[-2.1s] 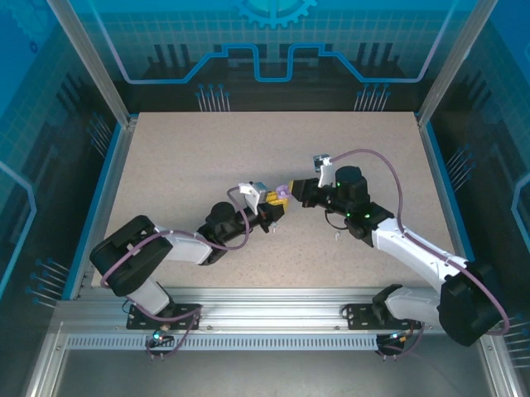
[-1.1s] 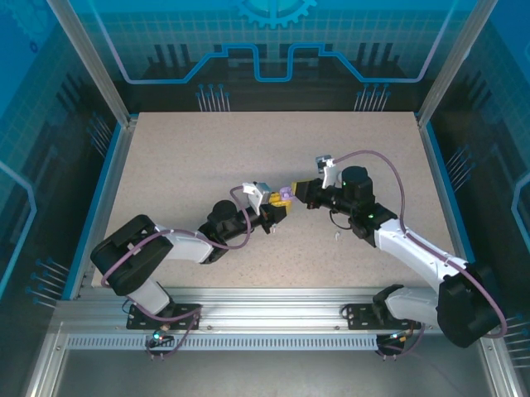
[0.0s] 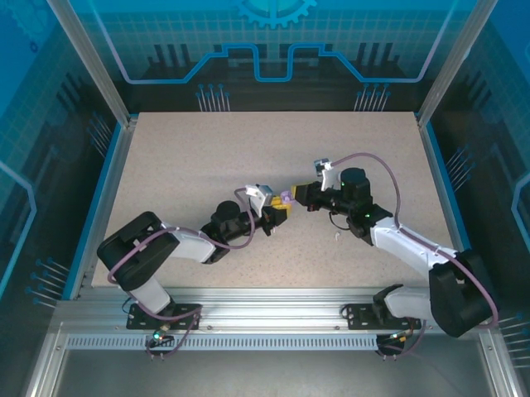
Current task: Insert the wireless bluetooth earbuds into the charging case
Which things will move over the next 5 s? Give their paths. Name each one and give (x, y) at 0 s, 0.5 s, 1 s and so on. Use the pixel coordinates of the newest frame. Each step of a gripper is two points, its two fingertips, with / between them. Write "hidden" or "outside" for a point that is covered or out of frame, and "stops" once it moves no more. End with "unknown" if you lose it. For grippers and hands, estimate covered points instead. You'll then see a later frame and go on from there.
purple charging case: (287, 197) (287, 204) (286, 208) (285, 199) (283, 188) (258, 185) (226, 185) (217, 188) stops
robot's left gripper: (287, 201)/(290, 204) (287, 208)/(290, 211) (286, 215)/(289, 218) (288, 197)/(292, 200) (285, 195)/(288, 197) (258, 189)/(263, 191) (223, 189)/(229, 190) (216, 193)/(222, 194) stops
robot's right gripper: (292, 190)/(294, 189) (292, 198)/(294, 198) (293, 205)/(295, 205) (296, 224)/(298, 224) (299, 220)/(303, 221) (304, 208)/(313, 209) (290, 222)/(302, 226) (287, 223)/(299, 229) (286, 224)/(296, 228) stops

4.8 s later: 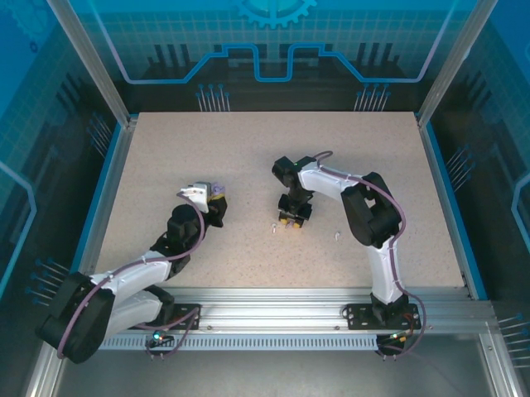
purple charging case: (218, 189) (219, 190) (221, 191) (223, 193) (231, 200) (246, 209) (266, 211) (272, 210) (274, 209) stops
purple earbud: (289, 224) (289, 225) (289, 225) (289, 225) (289, 222) (290, 221) (289, 215) (287, 211) (285, 209) (282, 206) (281, 205)
robot's left gripper: (217, 194)/(222, 195) (218, 194)/(224, 195) (220, 195)/(225, 196) (222, 197)/(227, 198) (231, 202)/(236, 203) (245, 213)/(249, 215) (265, 213)/(269, 216) (273, 215)/(277, 218) (275, 212)/(279, 215) stops
robot's right gripper: (287, 224)/(294, 227) (288, 225)/(293, 226) (289, 225)/(293, 226) (290, 225)/(293, 226) (289, 221)/(291, 221) (290, 221)/(293, 222) (289, 212)/(291, 213) (286, 205)/(289, 206) (285, 205)/(287, 205) stops

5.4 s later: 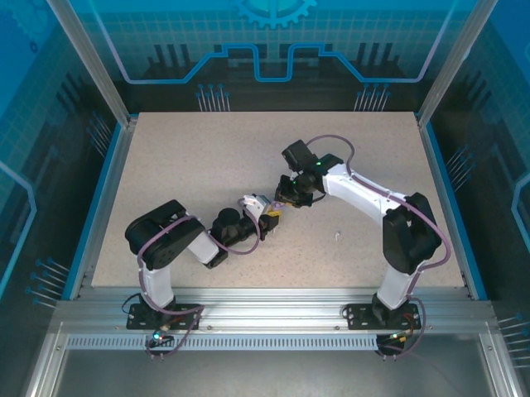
purple charging case: (277, 206) (277, 198) (281, 195) (283, 197) (285, 201) (286, 201) (286, 203) (287, 204) (287, 205) (286, 206) (276, 199)
robot's left gripper: (277, 208)/(280, 212) (277, 201)/(281, 205) (280, 196)/(283, 201) (283, 202)/(285, 207) (284, 204)/(286, 210) (285, 205)/(287, 211) (285, 205)/(287, 211) (286, 205)/(288, 211) (286, 205)/(288, 211) (285, 203)/(289, 213) (260, 193)/(274, 215)
robot's right gripper: (279, 201)/(285, 203) (284, 193)/(293, 195) (302, 190)/(313, 186) (304, 213)/(311, 190) (298, 213)/(299, 194) (293, 214)/(292, 196) (294, 214)/(293, 198) (294, 212)/(293, 198) (290, 209)/(289, 201) (290, 208)/(289, 203) (284, 200)/(284, 196)

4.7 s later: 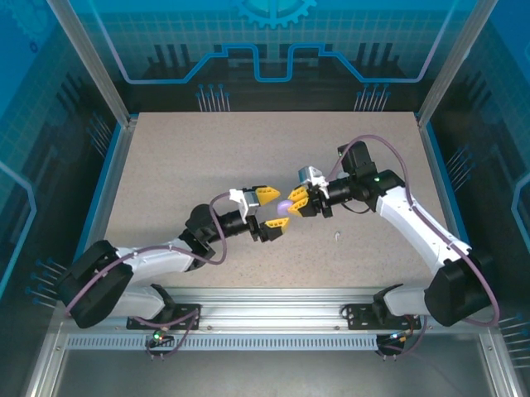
purple charging case: (286, 208) (270, 194) (241, 191) (234, 192) (235, 197) (240, 195) stops
robot's left gripper: (279, 194)/(289, 218) (226, 187)/(247, 200) (179, 201)/(206, 200) (179, 204)/(206, 203) (179, 205)/(206, 203) (180, 205)/(207, 204) (183, 206)/(209, 206) (206, 186)/(230, 187) (224, 175)/(247, 178) (231, 173)/(254, 176) (232, 174)/(255, 177)
robot's right gripper: (290, 208)/(289, 204) (274, 194)/(274, 191) (243, 190)/(245, 189) (235, 191)/(237, 191) (237, 196)/(240, 196) (239, 194)/(246, 195) (242, 192)/(253, 192) (295, 159)/(311, 160) (334, 168)/(352, 164) (338, 177)/(354, 172) (336, 180)/(351, 175)

